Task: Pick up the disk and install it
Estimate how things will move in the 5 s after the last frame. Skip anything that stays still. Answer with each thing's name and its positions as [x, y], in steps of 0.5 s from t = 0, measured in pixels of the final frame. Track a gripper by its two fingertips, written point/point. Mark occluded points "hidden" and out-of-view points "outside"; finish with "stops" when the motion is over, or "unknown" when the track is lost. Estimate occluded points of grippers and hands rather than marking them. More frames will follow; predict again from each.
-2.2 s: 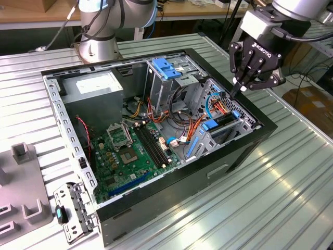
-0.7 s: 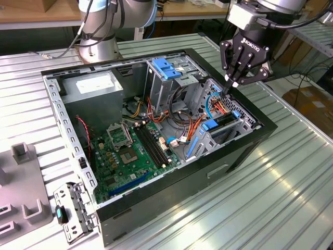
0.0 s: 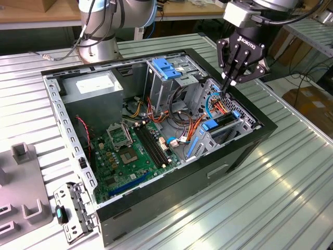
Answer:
gripper: [226, 89]/[227, 90] [223, 89]/[227, 92] [221, 89]/[227, 94] [221, 90]/[225, 93] [223, 95]/[228, 98] [227, 101]/[229, 102] [227, 101]/[229, 102] [226, 100]/[228, 102] [222, 97]/[224, 99] [216, 93]/[218, 94] [216, 93]/[217, 94]

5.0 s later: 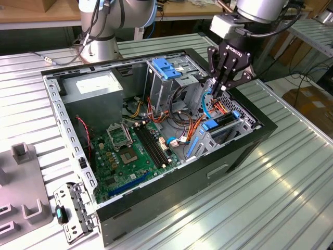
gripper: [216, 93]/[217, 94] [212, 90]/[213, 92] [213, 92]/[215, 93] [217, 97]/[219, 99] [219, 98]/[221, 100] [219, 99]/[221, 101] [219, 100]/[221, 102] [221, 103]/[223, 104] [222, 106]/[224, 108] [223, 109]/[225, 110] [224, 110]/[225, 112]

